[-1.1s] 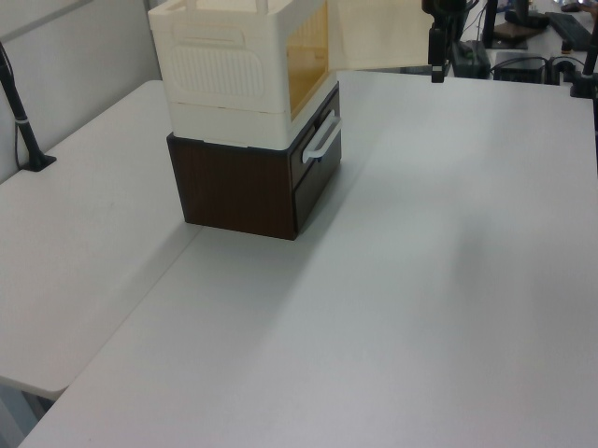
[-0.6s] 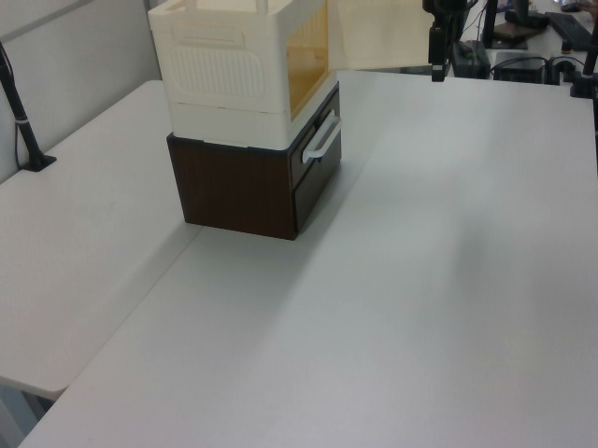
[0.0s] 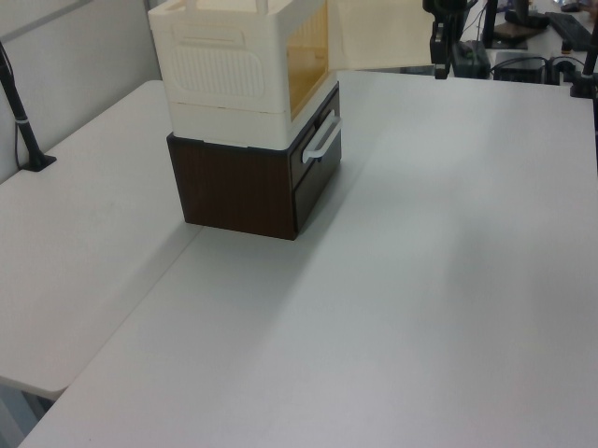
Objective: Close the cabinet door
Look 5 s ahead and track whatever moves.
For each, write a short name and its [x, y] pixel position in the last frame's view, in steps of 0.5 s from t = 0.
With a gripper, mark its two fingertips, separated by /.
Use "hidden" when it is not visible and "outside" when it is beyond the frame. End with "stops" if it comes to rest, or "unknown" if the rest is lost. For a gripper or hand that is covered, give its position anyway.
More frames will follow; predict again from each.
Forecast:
cream cabinet door with orange handle: [392, 30] [392, 30] [392, 30] [392, 30] [392, 30] [391, 37] [363, 50] [327, 57] [311, 57] stops
gripper: [443, 74]/[441, 81] [441, 61]/[441, 62] outside outside outside [395, 5]/[395, 6] [378, 26]/[378, 26] [352, 32]/[351, 32] [338, 29]/[338, 29] [315, 39]/[315, 39] [320, 43]/[319, 43]

